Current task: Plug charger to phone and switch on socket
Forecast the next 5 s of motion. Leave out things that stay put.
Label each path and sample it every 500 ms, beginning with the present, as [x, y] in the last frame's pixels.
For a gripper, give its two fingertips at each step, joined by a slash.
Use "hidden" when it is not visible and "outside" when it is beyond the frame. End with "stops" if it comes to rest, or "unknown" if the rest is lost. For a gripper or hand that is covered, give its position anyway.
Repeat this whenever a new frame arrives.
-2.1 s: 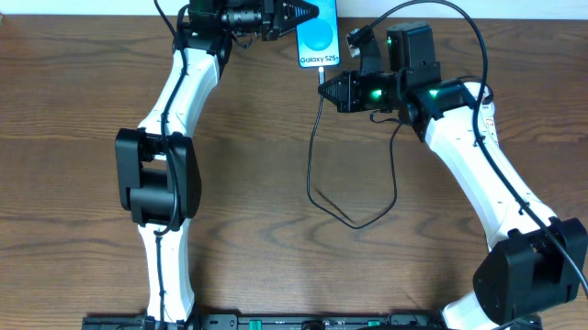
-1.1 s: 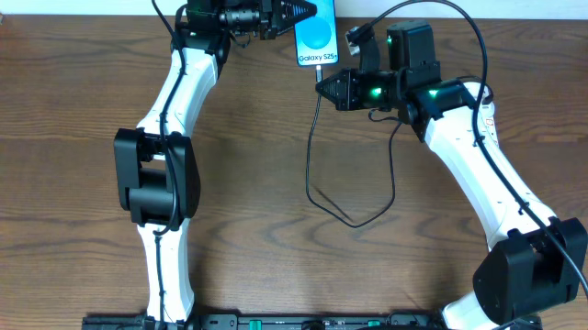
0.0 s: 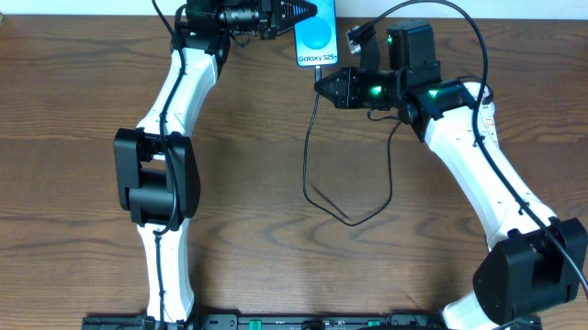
blue-screen Galaxy smartphone: [315, 27] [313, 26] [316, 32] [314, 65] [311, 104] [312, 133] [314, 130] [314, 131] [312, 132] [313, 134] [317, 135]
black charging cable: [374, 147] [374, 146] [374, 148] [379, 159] [384, 171] [389, 185] stops
robot's left gripper: [315, 10]/[316, 10] [312, 8]/[312, 8] [317, 13]/[317, 13] [304, 52]/[304, 51] [314, 99]/[315, 99] [314, 127]/[315, 126] [315, 124]/[316, 124] [314, 125]/[318, 124] [309, 126]/[318, 124] [303, 125]/[316, 124] [295, 123]/[319, 120]
robot's right gripper: [317, 86]/[317, 86] [316, 82]/[316, 82] [304, 79]/[334, 79] [337, 78]/[371, 84] [354, 73]/[390, 81] [365, 75]/[402, 84] [366, 75]/[404, 84] [366, 76]/[404, 85] [366, 78]/[405, 88] [370, 84]/[409, 94] [376, 98]/[417, 107]

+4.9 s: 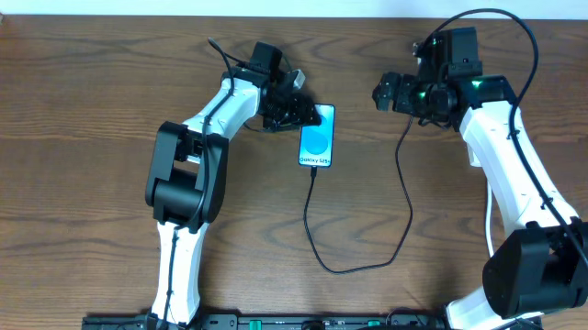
robot's left gripper: [298, 125]/[319, 122] [248, 101]/[282, 98] [218, 62]/[260, 59] stops
robot's right gripper: [375, 95]/[416, 105] [417, 106]/[458, 122] [503, 96]/[546, 123] [534, 107]/[573, 136] [523, 116]/[555, 147] [508, 119]/[535, 150] [500, 120]/[524, 152] [499, 120]/[521, 153] [493, 120]/[515, 153] [492, 122]/[514, 155] [487, 124]/[509, 157]

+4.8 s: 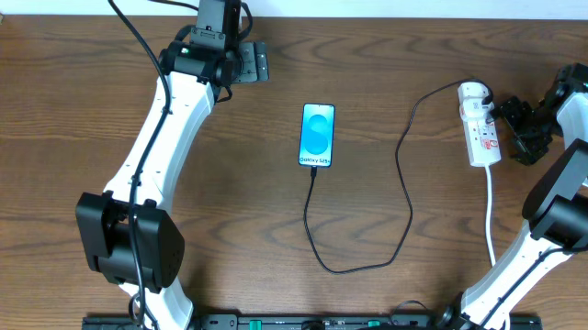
robot's right gripper: [488, 122]/[511, 155] [473, 128]/[496, 162] [506, 109]/[534, 147] [466, 86]/[508, 113] [446, 93]/[500, 105] [426, 142]/[476, 149] [421, 157]/[469, 164] [408, 152]/[458, 146] [404, 172]/[453, 156] [412, 187]/[464, 172] [416, 189]/[469, 179]

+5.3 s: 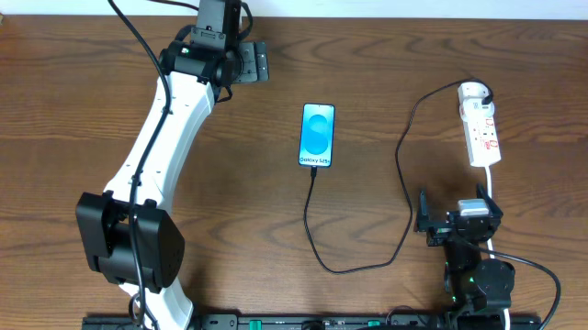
robot's left gripper: [217, 61]/[259, 59] [217, 61]/[259, 59] [217, 61]/[259, 59] [217, 61]/[259, 59] [217, 61]/[259, 59] [216, 69]/[258, 67] [214, 73]/[256, 78] [193, 88]/[234, 93] [180, 109]/[224, 114] [174, 133]/[218, 138] [172, 151]/[217, 157]

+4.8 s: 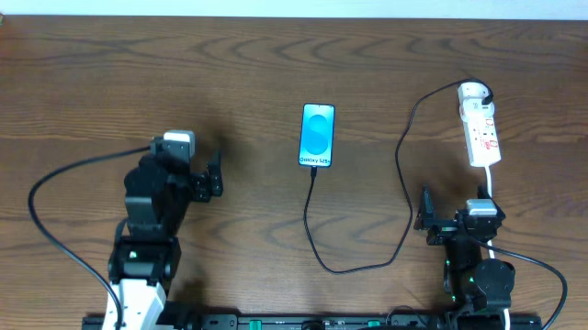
robot's left gripper: [172, 144]/[217, 150] [172, 156]/[216, 160] [172, 172]/[215, 175] [167, 182]/[210, 182] [164, 193]/[206, 189] [161, 190]/[203, 187] [157, 187]/[202, 186] stops

